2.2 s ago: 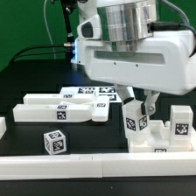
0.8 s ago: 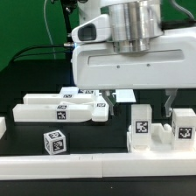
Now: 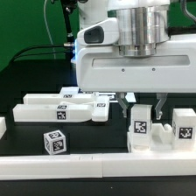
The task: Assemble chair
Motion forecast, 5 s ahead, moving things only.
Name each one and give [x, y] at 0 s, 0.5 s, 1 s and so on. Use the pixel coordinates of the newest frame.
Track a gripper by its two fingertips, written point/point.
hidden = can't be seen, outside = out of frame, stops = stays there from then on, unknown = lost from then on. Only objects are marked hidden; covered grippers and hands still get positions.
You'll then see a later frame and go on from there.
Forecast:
gripper: [134, 117]/[151, 118] [139, 117]/[145, 123] [137, 115]/[152, 123] [124, 117]/[163, 120] [129, 119]/[155, 118] [134, 119]/[148, 122] [138, 118]/[143, 124] [125, 116]/[156, 124] [120, 124]/[161, 122] [131, 123]/[150, 124] [134, 121]/[142, 126]

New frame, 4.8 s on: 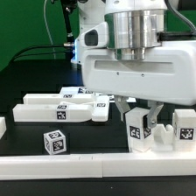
gripper: [132, 122]/[146, 125] [136, 120]/[139, 126] [133, 117]/[148, 129] [129, 121]/[163, 126] [125, 125]/[167, 127] [133, 124]/[148, 128] [131, 123]/[138, 128] [141, 121]/[139, 128] [130, 121]/[151, 131] [125, 123]/[164, 127] [134, 124]/[149, 127]

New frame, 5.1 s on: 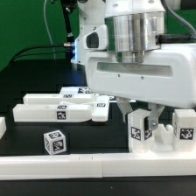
gripper: [134, 123]/[147, 127] [141, 121]/[141, 128] [142, 113]/[144, 125] [140, 102]/[145, 112] [137, 98]/[163, 101] [131, 99]/[167, 99] [122, 98]/[160, 94] [111, 96]/[149, 93] [100, 106]/[137, 106] [117, 122]/[153, 120] [111, 137]/[148, 135]

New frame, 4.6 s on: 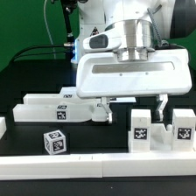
white chair leg: [141, 131] [141, 131] [142, 130] [143, 130] [135, 119] [134, 98] [136, 96] [133, 107] [130, 117] [130, 127] [134, 128]
white chair seat with leg: [164, 140] [164, 140] [164, 140] [165, 139] [157, 130] [156, 107] [157, 97] [153, 100] [148, 102] [147, 110] [150, 110]
gripper: [117, 122]/[153, 121] [110, 143]/[146, 141] [117, 150]/[149, 148] [129, 149]/[133, 149] [126, 144]/[128, 144] [118, 109]/[120, 109] [130, 99]/[132, 99] [125, 98]/[127, 98] [120, 100]/[122, 100] [116, 109]/[117, 108] [122, 109]/[123, 109]

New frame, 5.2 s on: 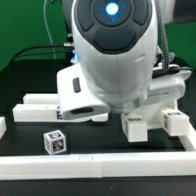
white chair leg: [136, 127] [134, 126] [139, 136] [133, 137] stops
white chair seat with leg: [151, 109] [151, 107] [154, 116] stops
gripper: [121, 110]/[123, 110] [122, 107]/[124, 107] [127, 115]/[129, 115] [121, 118]/[134, 117] [109, 122]/[143, 118] [99, 116]/[136, 109] [79, 114]/[117, 112] [80, 111]/[115, 113] [71, 106]/[94, 114] [60, 100]/[68, 108] [67, 100]/[68, 111]

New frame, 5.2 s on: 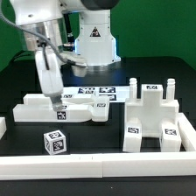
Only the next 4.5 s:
white chair backrest: [63, 107] [63, 107] [67, 100] [71, 93] [69, 78] [76, 71] [108, 60] [141, 56] [148, 61] [152, 67]
gripper: [58, 99]/[59, 109] [49, 108]/[50, 119] [54, 112]/[55, 118] [61, 105]/[65, 110] [66, 83]/[76, 85] [81, 71]/[96, 70] [104, 67]/[120, 65] [153, 60]/[169, 59] [157, 64]/[173, 63] [159, 71]/[175, 70]

